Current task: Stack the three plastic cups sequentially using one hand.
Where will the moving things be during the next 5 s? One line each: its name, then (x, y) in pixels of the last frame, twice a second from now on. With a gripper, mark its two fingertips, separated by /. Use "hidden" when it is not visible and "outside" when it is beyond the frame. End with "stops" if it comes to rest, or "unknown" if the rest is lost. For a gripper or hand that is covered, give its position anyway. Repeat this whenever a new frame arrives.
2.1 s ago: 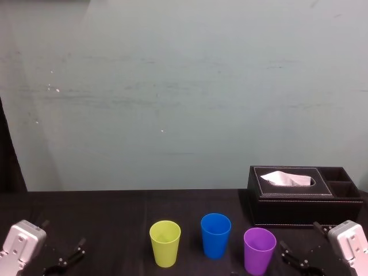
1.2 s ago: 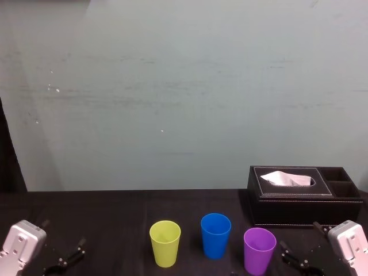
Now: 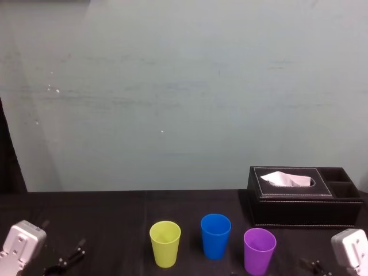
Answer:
purple plastic cup: (259, 251) (259, 251) (259, 251) (259, 251) (259, 251) (259, 251) (258, 251) (258, 246) (248, 222) (207, 210) (175, 204)
right gripper: (273, 275)/(301, 262) (254, 271)/(286, 256) (244, 264)/(276, 251) (238, 258)/(269, 247) (237, 255)/(267, 244) (237, 253)/(265, 242) (241, 253)/(263, 243) (241, 249)/(263, 238) (232, 231)/(254, 219) (192, 222)/(214, 206) (161, 215)/(182, 198)

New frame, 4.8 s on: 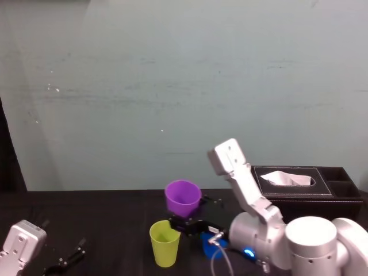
purple plastic cup: (183, 203) (167, 205) (163, 209) (163, 213) (164, 216) (165, 230) (165, 239) stops
right gripper: (168, 216)/(190, 198) (153, 215)/(173, 199) (149, 218)/(170, 203) (149, 221)/(170, 206) (150, 223)/(171, 208) (147, 224)/(174, 207) (145, 224)/(177, 206) (151, 220)/(183, 202) (170, 210)/(203, 195) (193, 233)/(230, 219) (203, 252)/(239, 237)

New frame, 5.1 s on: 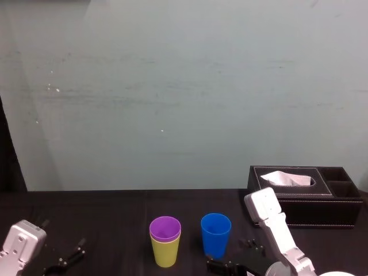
blue plastic cup: (216, 235) (216, 235) (216, 235) (216, 235) (216, 235) (216, 235) (216, 235) (217, 234) (217, 233) (217, 231) (214, 216)
right gripper: (204, 256)/(240, 240) (200, 251)/(235, 237) (197, 247)/(231, 234) (195, 243)/(227, 230) (194, 241)/(226, 229) (192, 238)/(223, 226) (192, 237)/(222, 225) (195, 236)/(222, 226) (199, 236)/(221, 226) (199, 234)/(221, 224) (198, 225)/(220, 210)

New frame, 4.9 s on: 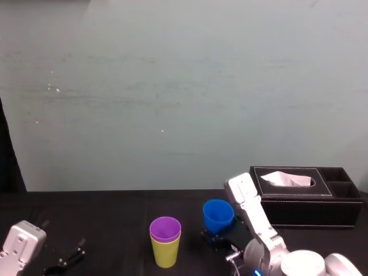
blue plastic cup: (217, 221) (202, 197) (182, 194) (173, 205) (169, 211) (168, 213) (166, 211) (165, 208) (164, 211) (165, 223) (165, 235)
right gripper: (201, 229)/(223, 215) (185, 206)/(208, 191) (166, 204)/(188, 188) (157, 215)/(179, 199) (153, 221)/(175, 204) (152, 223)/(174, 206) (151, 220)/(172, 204) (149, 217)/(171, 201) (148, 216)/(171, 200) (146, 218)/(173, 201) (144, 220)/(176, 202)

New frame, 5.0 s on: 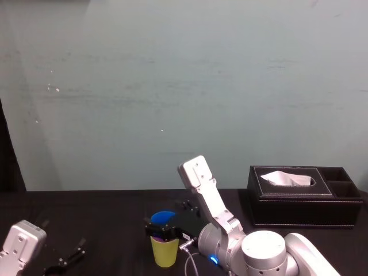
right gripper: (144, 220)/(176, 202) (148, 213)/(181, 196) (163, 208)/(197, 194) (195, 208)/(231, 198) (222, 209)/(258, 203) (224, 216)/(260, 209) (224, 216)/(260, 209) (226, 214)/(262, 207) (227, 213)/(264, 206) (228, 219)/(264, 211) (229, 228)/(265, 219)

